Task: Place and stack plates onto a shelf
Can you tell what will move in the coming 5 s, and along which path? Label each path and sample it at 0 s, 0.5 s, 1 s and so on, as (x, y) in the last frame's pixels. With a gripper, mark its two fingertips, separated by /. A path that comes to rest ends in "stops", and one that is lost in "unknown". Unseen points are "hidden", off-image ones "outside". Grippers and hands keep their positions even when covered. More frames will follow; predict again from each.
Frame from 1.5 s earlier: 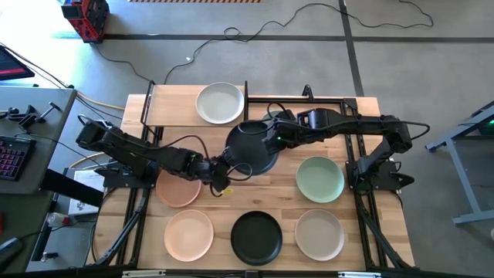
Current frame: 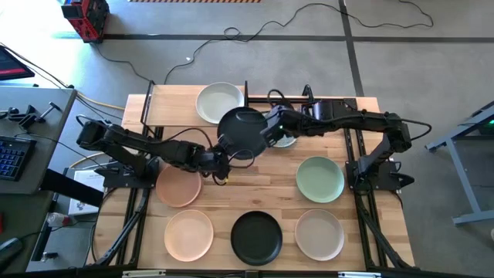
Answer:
dark blue-gray plate: (242, 133) (231, 117) (220, 101) (217, 96) (218, 99) stops
robot's left gripper: (229, 151)/(229, 151) (225, 128)/(225, 128) (215, 111)/(215, 111) (215, 121)/(215, 121) (216, 122)/(216, 122) (216, 121)/(216, 121) (216, 118)/(216, 119) (217, 119)/(216, 119) (216, 118)/(216, 119) (217, 119)/(217, 122) (220, 110)/(220, 114)
robot's right gripper: (270, 128)/(277, 123) (274, 109)/(281, 104) (278, 100)/(285, 96) (282, 96)/(288, 90) (282, 96)/(288, 91) (283, 98)/(289, 92) (283, 98)/(289, 92) (283, 98)/(289, 92) (283, 98)/(289, 92) (283, 98)/(289, 92) (286, 102)/(293, 96)

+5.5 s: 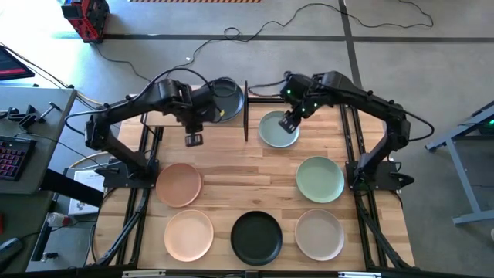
light green plate: (320, 179) (320, 179) (320, 179) (320, 179) (320, 179) (320, 179) (320, 179) (320, 179) (321, 179) (317, 175) (309, 167)
robot's left gripper: (199, 125)/(200, 128) (189, 131)/(190, 135) (181, 144)/(181, 147) (178, 162)/(177, 166) (176, 168)/(175, 172) (177, 166)/(176, 170) (177, 166)/(176, 170) (177, 166)/(176, 170) (177, 166)/(176, 170) (177, 166)/(176, 170) (178, 161)/(178, 165)
robot's right gripper: (287, 121)/(293, 115) (280, 149)/(287, 144) (277, 183)/(285, 178) (282, 188)/(290, 183) (282, 189)/(289, 183) (297, 188)/(303, 182) (297, 191)/(304, 186) (299, 191)/(304, 187) (302, 190)/(302, 190) (301, 188)/(301, 188) (293, 179)/(293, 179)

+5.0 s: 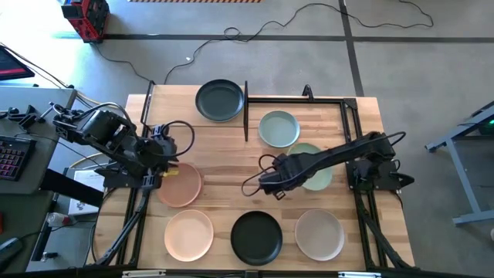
light green plate: (309, 167) (294, 147) (280, 128) (266, 117) (256, 114) (252, 114) (248, 113) (245, 110) (244, 108) (243, 107) (236, 101)
robot's left gripper: (178, 161)/(178, 165) (181, 150)/(181, 153) (183, 137)/(185, 141) (187, 116)/(192, 119) (205, 109)/(210, 111) (217, 103)/(221, 104) (218, 103)/(223, 104) (218, 103)/(222, 104) (220, 103)/(220, 103) (219, 102)/(220, 103) (215, 101)/(215, 101)
robot's right gripper: (293, 179)/(293, 179) (283, 167)/(283, 167) (276, 147)/(276, 147) (275, 139)/(275, 139) (270, 134)/(270, 134) (271, 133)/(271, 133) (266, 130)/(266, 130) (262, 127)/(262, 127) (261, 127)/(261, 127) (262, 125)/(262, 125) (264, 126)/(262, 120)

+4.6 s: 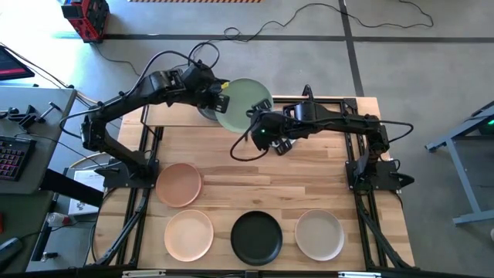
light green plate: (243, 107) (234, 100) (224, 94) (215, 87) (217, 91) (218, 94) (219, 97) stops
robot's left gripper: (219, 102)/(219, 102) (214, 100)/(214, 100) (202, 89)/(202, 89) (191, 83)/(191, 83) (196, 88)/(196, 88) (198, 90)/(198, 90) (195, 92)/(197, 92) (191, 96)/(195, 96) (193, 97)/(197, 98) (193, 105)/(197, 106) (200, 128)/(203, 131)
robot's right gripper: (262, 125)/(262, 125) (265, 125)/(262, 118) (270, 123)/(268, 115) (273, 124)/(272, 117) (273, 123)/(271, 116) (272, 123)/(271, 116) (272, 123)/(271, 116) (272, 123)/(271, 116) (272, 123)/(270, 116) (271, 141)/(270, 134) (276, 152)/(276, 145)

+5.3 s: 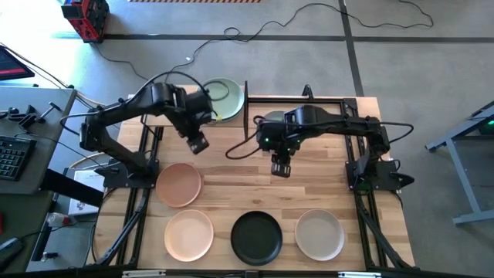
black plate: (256, 238) (256, 238) (256, 238) (256, 238) (256, 238) (256, 238) (256, 238) (256, 238) (254, 238) (254, 233) (256, 219)
robot's left gripper: (199, 141)/(201, 144) (194, 159)/(195, 163) (192, 173)/(192, 178) (192, 184)/(191, 189) (189, 187)/(188, 193) (189, 188)/(188, 193) (189, 188)/(188, 193) (188, 188)/(187, 193) (187, 191)/(185, 196) (188, 189)/(187, 195) (194, 175)/(194, 180)
robot's right gripper: (275, 162)/(276, 154) (277, 184)/(280, 177) (274, 204)/(277, 197) (268, 208)/(271, 201) (258, 212)/(260, 205) (258, 217)/(259, 210) (255, 213)/(256, 207) (254, 216)/(255, 209) (256, 214)/(256, 214) (259, 209)/(259, 209) (262, 198)/(262, 198)

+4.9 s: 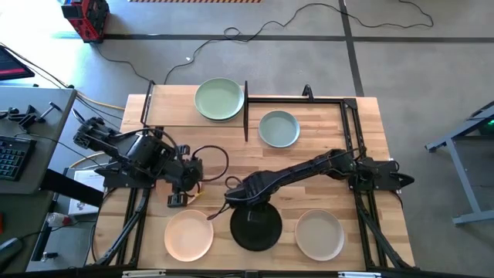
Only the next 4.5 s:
black plate: (255, 225) (259, 192) (262, 159) (265, 129) (265, 110) (263, 107) (262, 106) (260, 106) (256, 107) (240, 95)
robot's left gripper: (193, 178)/(193, 184) (200, 157)/(201, 162) (209, 132)/(211, 136) (216, 105)/(220, 108) (224, 100)/(228, 102) (234, 102)/(238, 103) (237, 102)/(240, 103) (238, 102)/(239, 103) (237, 102)/(237, 103) (217, 93)/(217, 93)
robot's right gripper: (261, 201)/(261, 201) (268, 176)/(268, 176) (273, 143)/(273, 143) (281, 109)/(281, 109) (280, 93)/(280, 93) (281, 89)/(281, 89) (278, 89)/(278, 89) (277, 91)/(277, 91) (274, 90)/(276, 86) (272, 88)/(275, 82)

